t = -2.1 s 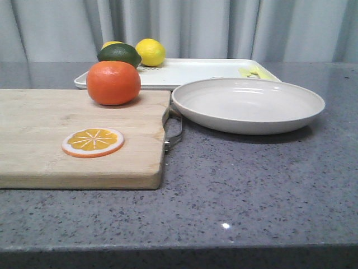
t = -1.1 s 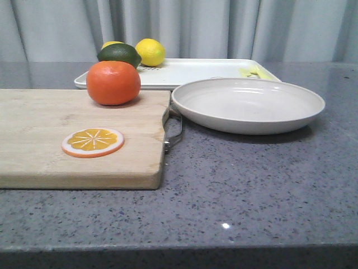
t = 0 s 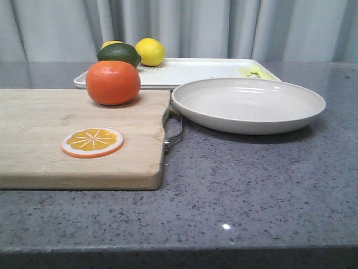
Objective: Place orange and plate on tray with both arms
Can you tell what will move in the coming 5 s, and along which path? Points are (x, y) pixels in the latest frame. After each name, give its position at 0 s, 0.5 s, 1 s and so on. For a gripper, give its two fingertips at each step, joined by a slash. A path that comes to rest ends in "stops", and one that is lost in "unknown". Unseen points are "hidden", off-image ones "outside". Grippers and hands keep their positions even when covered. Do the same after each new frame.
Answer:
whole orange: (114, 83) (114, 83) (114, 83) (114, 83) (114, 83) (114, 83) (114, 83) (114, 83) (115, 81) (124, 80) (163, 85)
robot's left gripper: outside outside outside outside outside (60, 23)/(95, 16) (94, 51)/(127, 44) (98, 72)/(130, 66) (100, 71)/(129, 66) (106, 56)/(133, 50) (178, 42)/(208, 35)

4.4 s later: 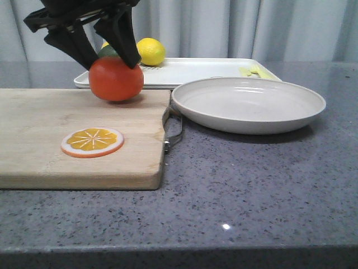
whole orange: (116, 79) (155, 84) (194, 88) (233, 93) stops
robot's left gripper: (102, 67)/(129, 62) (160, 38)/(189, 31) (216, 68)/(247, 64) (217, 79)/(247, 76) (216, 78)/(249, 74) (221, 60)/(256, 54) (222, 34)/(249, 27) outside outside outside outside

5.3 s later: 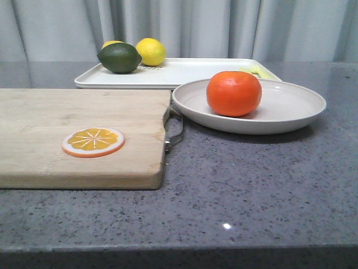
whole orange: (234, 94) (234, 94) (234, 94) (234, 94) (234, 94) (233, 92) (226, 77) (191, 37) (173, 40) (166, 54) (167, 63)
round white plate: (248, 105) (248, 105) (248, 105) (248, 105) (248, 105) (249, 102) (248, 83) (220, 39) (200, 42) (189, 55) (190, 64)
robot's right gripper: outside outside (308, 74)/(336, 73) (295, 94)/(322, 94) (302, 99)/(310, 99) (300, 97)/(307, 98) (312, 66)/(314, 66) (278, 12)/(280, 13) (237, 37)/(239, 38) (236, 53)/(238, 54) (232, 62)/(234, 63)

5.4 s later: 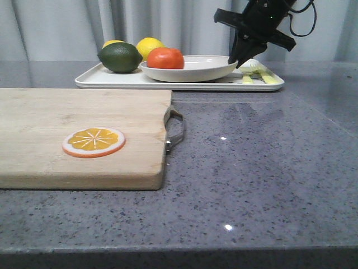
robot's right gripper: (230, 61)/(235, 63) (231, 50)/(239, 54) (248, 25)/(248, 25) outside outside outside outside outside stops

